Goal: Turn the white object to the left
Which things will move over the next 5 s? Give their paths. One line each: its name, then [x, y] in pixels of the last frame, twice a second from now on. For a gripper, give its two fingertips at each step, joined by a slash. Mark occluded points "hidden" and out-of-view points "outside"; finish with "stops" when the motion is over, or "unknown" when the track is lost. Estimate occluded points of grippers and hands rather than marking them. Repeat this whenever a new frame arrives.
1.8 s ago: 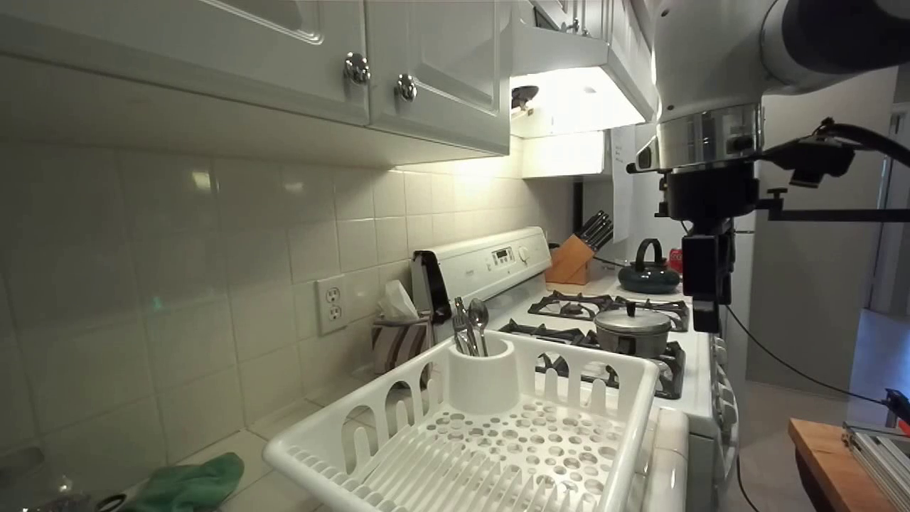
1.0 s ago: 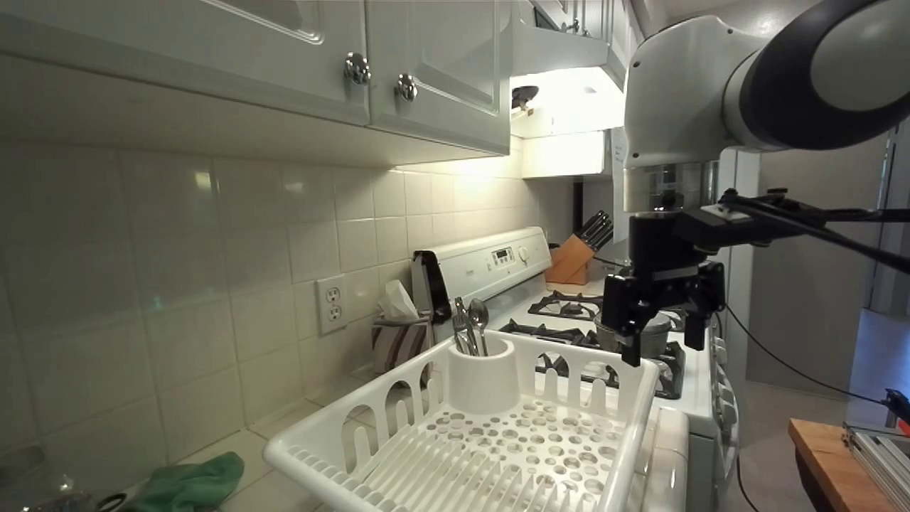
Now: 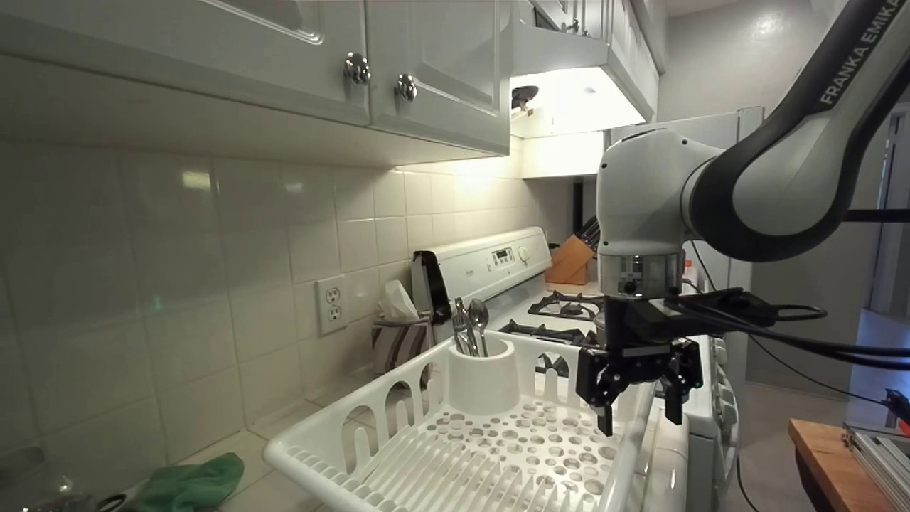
white plastic dish rack: [481, 438] [481, 438] [482, 438] [482, 439] [488, 446] [498, 449] [502, 449] [507, 449] [518, 445] stops
gripper: [670, 419]/[608, 430] [657, 441]/[619, 447] [644, 444]/[626, 447] [633, 443]/[633, 443] [639, 448]/[639, 448] [630, 425]/[630, 425] [620, 413]/[620, 413] [608, 412]/[608, 412] [587, 399]/[587, 399] [567, 391]/[567, 391] [560, 386]/[559, 390]

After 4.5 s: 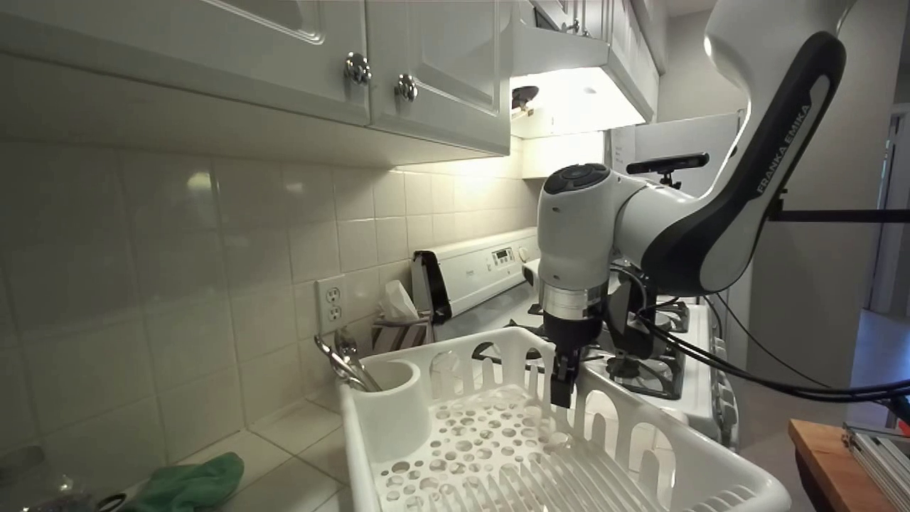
white plastic dish rack: [520, 442] [514, 443] [506, 446] [492, 447] [489, 447] [489, 447] [489, 446] [490, 445] [500, 443] [523, 440] [537, 439]
gripper: [568, 391]/[568, 391] [560, 386]/[559, 390] [577, 379]/[561, 400] [593, 374]/[556, 401] [593, 375]/[551, 398] [600, 395]/[551, 416] [598, 418]/[565, 431] [581, 427]/[576, 429] [577, 419]/[574, 421] [581, 402]/[579, 405] [573, 389]/[571, 392]

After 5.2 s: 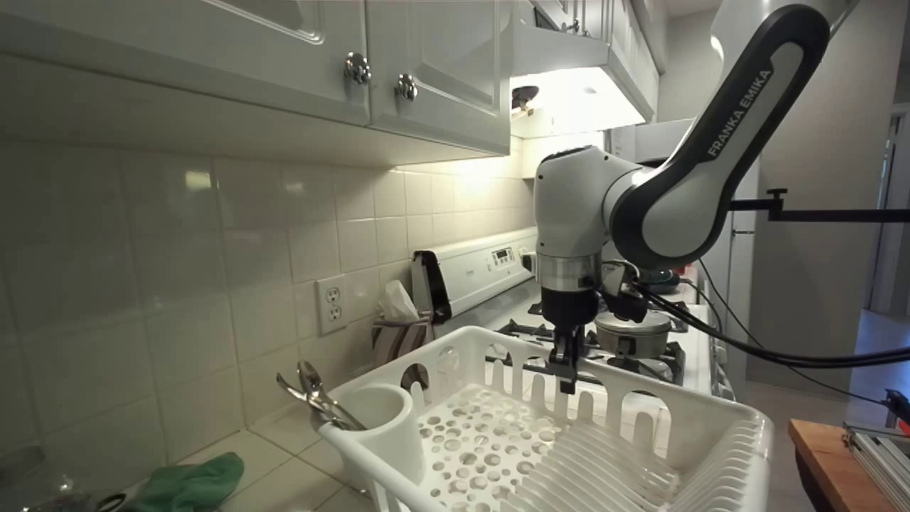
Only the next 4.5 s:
white plastic dish rack: [537, 439] [535, 441] [528, 444] [520, 446] [518, 444] [516, 442] [510, 442] [499, 444] stops
gripper: [570, 388]/[569, 391] [559, 381]/[559, 384] [546, 380]/[546, 383] [542, 385]/[541, 388] [545, 389]/[543, 391] [546, 391]/[543, 394] [543, 393]/[541, 395] [547, 385]/[531, 397] [549, 365]/[516, 386] [560, 344]/[522, 359]

